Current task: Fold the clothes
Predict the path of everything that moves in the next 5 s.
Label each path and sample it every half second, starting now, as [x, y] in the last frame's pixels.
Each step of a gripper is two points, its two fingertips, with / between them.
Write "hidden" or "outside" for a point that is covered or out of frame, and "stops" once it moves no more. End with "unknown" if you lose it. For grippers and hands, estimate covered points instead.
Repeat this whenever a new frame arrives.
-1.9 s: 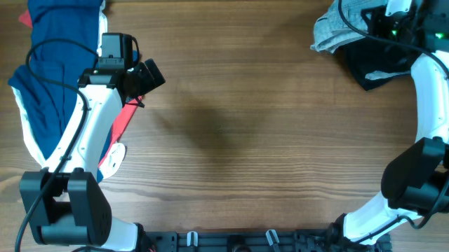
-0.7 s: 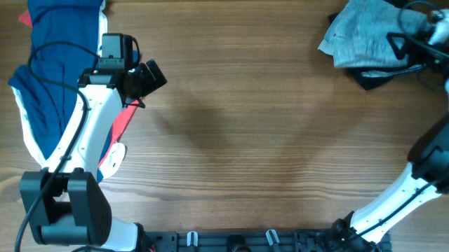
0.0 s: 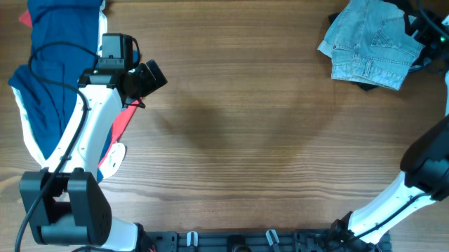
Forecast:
robot's right gripper: [408, 13]/[430, 24] [408, 24]/[426, 36] [410, 32]/[411, 33] [415, 17]/[416, 17] [397, 31]/[419, 45] outside/[437, 1] [370, 14]/[399, 22] [371, 15]/[400, 25] outside outside [385, 3]/[427, 14]

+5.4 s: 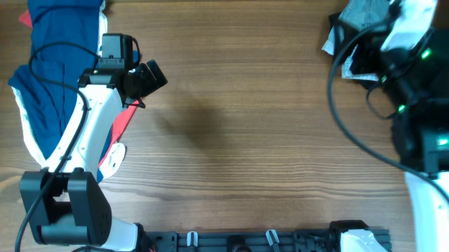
robot's left gripper: [130, 95]/[159, 77] [130, 95]/[159, 77] [130, 95]/[159, 77] [130, 95]/[159, 77] [130, 95]/[159, 77] [130, 95]/[159, 77] [130, 95]/[159, 77] [108, 57]/[145, 47] [71, 100]/[111, 87] [87, 134]/[124, 124] [83, 135]/[123, 126]
robot's right gripper: [333, 23]/[380, 19] [311, 103]/[347, 98] [309, 121]/[343, 116] [307, 130]/[341, 126] [310, 132]/[344, 127] stops

